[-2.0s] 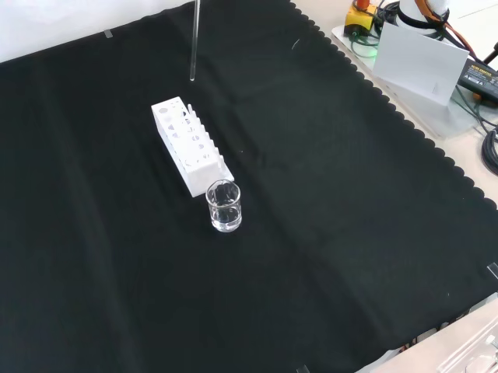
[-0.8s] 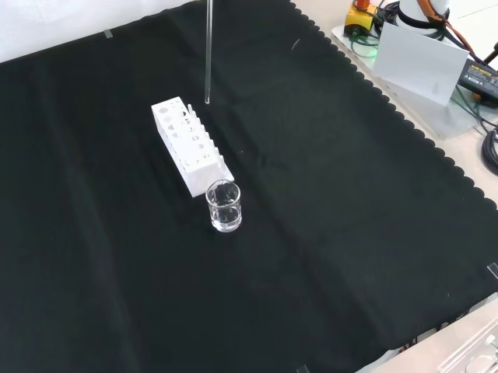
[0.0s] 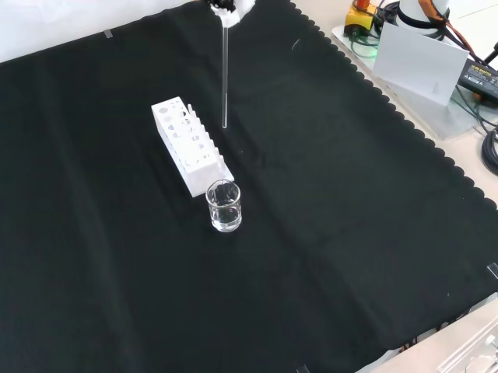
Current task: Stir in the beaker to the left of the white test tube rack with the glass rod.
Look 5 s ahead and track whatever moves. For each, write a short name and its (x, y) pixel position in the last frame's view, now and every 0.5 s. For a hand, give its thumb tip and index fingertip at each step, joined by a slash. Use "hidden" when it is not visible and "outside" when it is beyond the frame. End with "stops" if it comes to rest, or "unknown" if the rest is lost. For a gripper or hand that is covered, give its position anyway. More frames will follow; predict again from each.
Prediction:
glass stirring rod: (225, 70) (223, 84) (222, 102) (216, 108) (209, 110) (214, 122) (219, 133) (218, 138) (216, 149) (214, 162) (216, 168)
white five-fingered robot hand: (226, 23)/(222, 9) (223, 39)/(219, 24) (223, 59)/(218, 45) (216, 66)/(211, 53) (209, 71)/(202, 58) (213, 83)/(205, 71) (217, 96)/(209, 84) (216, 102)/(208, 90) (213, 116)/(206, 105) (211, 132)/(203, 122) (213, 140)/(205, 130)

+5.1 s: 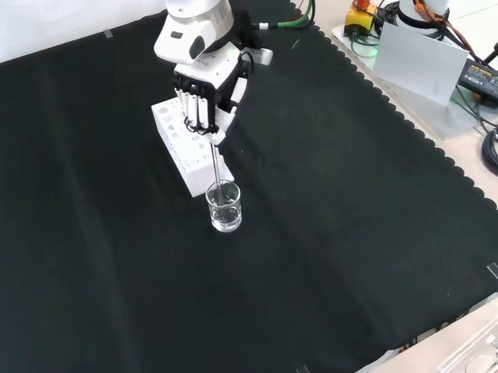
glass stirring rod: (216, 169) (221, 174) (212, 176) (208, 168) (217, 169) (226, 176) (217, 181) (208, 168) (228, 164) (234, 167) (226, 172)
white five-fingered robot hand: (214, 141)/(205, 131) (219, 147)/(210, 138) (209, 147)/(199, 138) (202, 139)/(193, 130) (215, 142)/(206, 134) (226, 152)/(216, 143) (215, 153)/(205, 145) (208, 140)/(198, 131) (228, 136)/(220, 127) (240, 139)/(232, 130) (228, 145)/(219, 136)

